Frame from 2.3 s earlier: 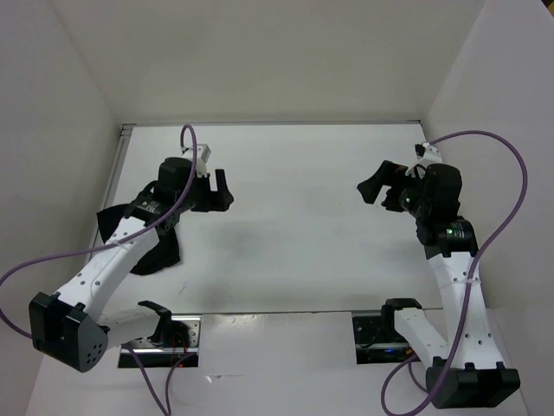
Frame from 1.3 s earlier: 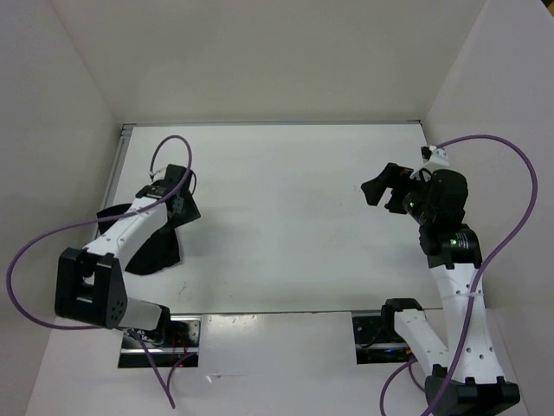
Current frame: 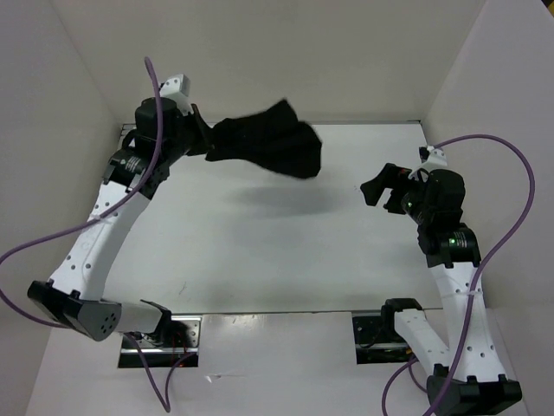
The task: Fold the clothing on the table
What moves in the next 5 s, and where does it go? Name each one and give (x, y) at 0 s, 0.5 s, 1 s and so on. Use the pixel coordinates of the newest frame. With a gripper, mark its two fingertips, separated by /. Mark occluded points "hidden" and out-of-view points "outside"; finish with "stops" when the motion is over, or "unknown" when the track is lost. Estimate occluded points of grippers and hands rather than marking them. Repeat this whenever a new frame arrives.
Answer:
black skirt: (272, 141) (282, 180) (285, 189) (285, 189) (287, 190) (292, 201) (292, 213) (289, 217) (288, 217) (288, 217) (296, 216)
robot's left gripper: (217, 134)/(217, 134) (211, 213)/(228, 210) (242, 180)/(242, 180) (250, 180)/(261, 178) (244, 188)/(250, 188) (270, 195)/(270, 195) (268, 198)/(268, 198) (264, 201)/(267, 201) (253, 209)/(261, 208) (250, 217)/(258, 216) (249, 218)/(257, 217)
robot's right gripper: (363, 185)/(390, 190) (362, 185)/(389, 190) (341, 184)/(356, 185) (305, 201)/(320, 200) (303, 196)/(319, 195) (301, 199)/(317, 198) (295, 224)/(311, 225) (300, 235)/(300, 235) (301, 218)/(315, 218) (287, 245)/(304, 244) (294, 245)/(294, 245)

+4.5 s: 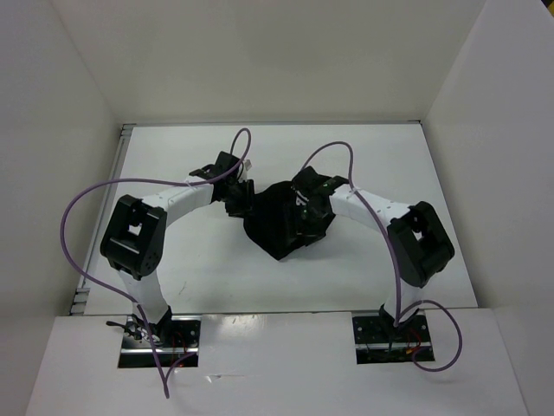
black skirt: (287, 218) (296, 216) (304, 214) (306, 211) (299, 209) (299, 209) (299, 209) (299, 204) (296, 186) (291, 182) (309, 201)
robot's left gripper: (250, 217)/(258, 216) (249, 218)/(257, 217) (251, 217)/(258, 216) (252, 217)/(258, 216) (251, 216)/(258, 215) (253, 199)/(259, 198) (242, 204)/(249, 202) (241, 205)/(248, 203) (240, 208)/(247, 206) (226, 197)/(234, 194) (209, 187)/(217, 183)
robot's right gripper: (287, 245)/(304, 244) (294, 245)/(294, 245) (300, 200)/(300, 200) (303, 199)/(303, 199) (288, 171)/(304, 172) (285, 194)/(299, 189) (283, 194)/(292, 187) (286, 196)/(286, 196) (291, 152)/(291, 152) (283, 144)/(283, 144) (315, 123)/(315, 123)

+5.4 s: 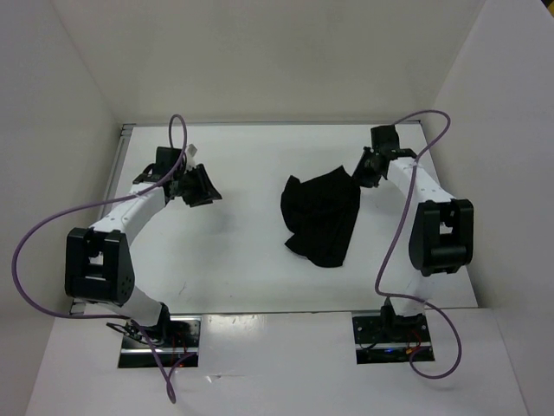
black skirt: (323, 216) (323, 216) (323, 216) (319, 221) (316, 225) (316, 225) (316, 225) (316, 226) (314, 226) (314, 226) (305, 219)
robot's left gripper: (213, 200)/(221, 197) (254, 194)/(258, 193) (259, 189)/(263, 188) (250, 190)/(255, 189) (247, 198)/(254, 196) (245, 201)/(252, 199) (245, 204)/(251, 202) (245, 205)/(251, 203) (245, 204)/(252, 202) stops
robot's right gripper: (351, 180)/(355, 182) (332, 171)/(332, 171) (310, 203)/(310, 203) (285, 239)/(285, 239) (285, 181)/(293, 181) (329, 173)/(334, 173) (342, 181)/(348, 179) (334, 179)/(341, 177) (327, 177)/(334, 176) (328, 179)/(329, 179) (317, 172)/(317, 172)

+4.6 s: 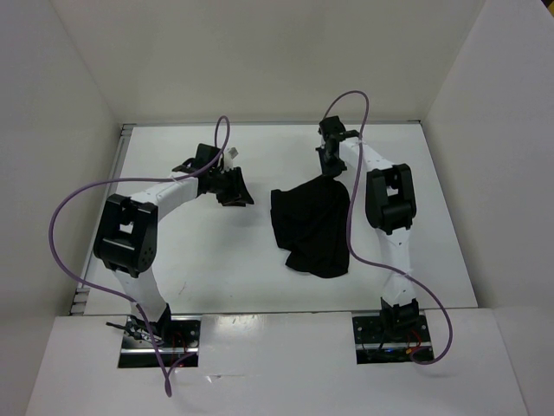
black skirt: (313, 226) (303, 218) (296, 210) (302, 208) (311, 203) (311, 205) (311, 205) (306, 205) (299, 196) (292, 170) (282, 160)
robot's left gripper: (246, 204)/(253, 202) (248, 201)/(254, 198) (227, 191)/(233, 187) (221, 198)/(227, 194) (245, 196)/(251, 193) (259, 191)/(265, 188) (275, 187)/(276, 187) (261, 181)/(261, 181) (250, 180)/(250, 180) (253, 138)/(253, 138) (238, 133)/(238, 133)
robot's right gripper: (329, 179)/(329, 179) (311, 169)/(311, 169) (288, 164)/(288, 164) (324, 168)/(324, 168) (334, 154)/(334, 154) (332, 159)/(332, 159) (333, 158)/(333, 158) (338, 167)/(338, 167) (335, 167)/(335, 167) (337, 120)/(337, 120) (346, 136)/(346, 136)

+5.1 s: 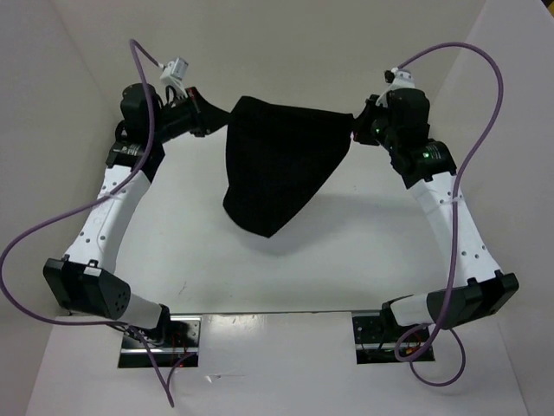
black skirt: (280, 158) (277, 144) (282, 148) (297, 153) (299, 111) (287, 195) (287, 201) (287, 206) (287, 207) (287, 202) (287, 198)
robot's left gripper: (234, 116)/(234, 116) (241, 116)/(241, 116) (234, 122)/(234, 122) (251, 121)/(251, 121) (239, 80)/(239, 80) (242, 170)/(242, 170) (220, 173)/(220, 173) (238, 174)/(238, 174) (247, 159)/(247, 159) (241, 144)/(246, 140) (256, 188)/(256, 188)
robot's right gripper: (352, 124)/(352, 124) (351, 119)/(351, 119) (319, 151)/(319, 151) (331, 122)/(331, 122) (371, 83)/(371, 83) (345, 167)/(345, 167) (371, 163)/(371, 163) (330, 161)/(330, 161) (333, 158)/(333, 158) (325, 134)/(335, 136) (317, 175)/(317, 175)

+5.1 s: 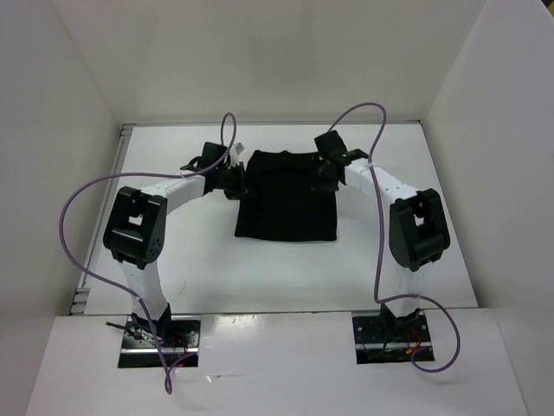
black skirt: (287, 198) (286, 202) (282, 223) (284, 235) (284, 236) (284, 236) (284, 236) (284, 236) (285, 226) (286, 210) (287, 201)
robot's left gripper: (256, 196)/(256, 196) (247, 213)/(247, 213) (243, 246)/(243, 246) (240, 172)/(249, 171) (229, 178)/(236, 178) (239, 189)/(244, 188) (251, 188)/(255, 187) (255, 188)/(255, 188) (255, 188)/(255, 188) (245, 179)/(245, 179) (250, 110)/(250, 110)
robot's right gripper: (316, 191)/(316, 191) (316, 226)/(316, 226) (308, 262)/(308, 262) (319, 173)/(333, 177) (330, 179)/(343, 182) (331, 183)/(344, 186) (330, 183)/(342, 185) (326, 186)/(335, 188) (324, 189)/(324, 189) (331, 182)/(331, 182) (333, 114)/(333, 114)

